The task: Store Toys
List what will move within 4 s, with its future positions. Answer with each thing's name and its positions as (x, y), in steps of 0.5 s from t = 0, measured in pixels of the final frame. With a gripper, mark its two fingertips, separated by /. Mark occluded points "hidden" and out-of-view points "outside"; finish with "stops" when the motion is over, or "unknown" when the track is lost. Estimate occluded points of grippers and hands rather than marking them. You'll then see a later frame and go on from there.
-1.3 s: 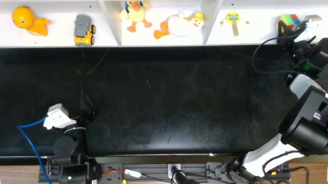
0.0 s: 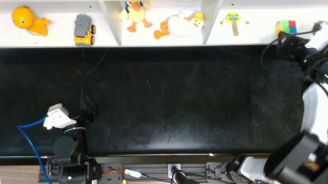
robot's right gripper: (281, 35)/(305, 40) (258, 73)/(281, 82) (233, 83)/(254, 90) (232, 78)/(253, 87) (220, 73)/(247, 65) (218, 97)/(245, 91) (219, 94)/(243, 91) (222, 92)/(246, 91) (222, 92)/(246, 91)

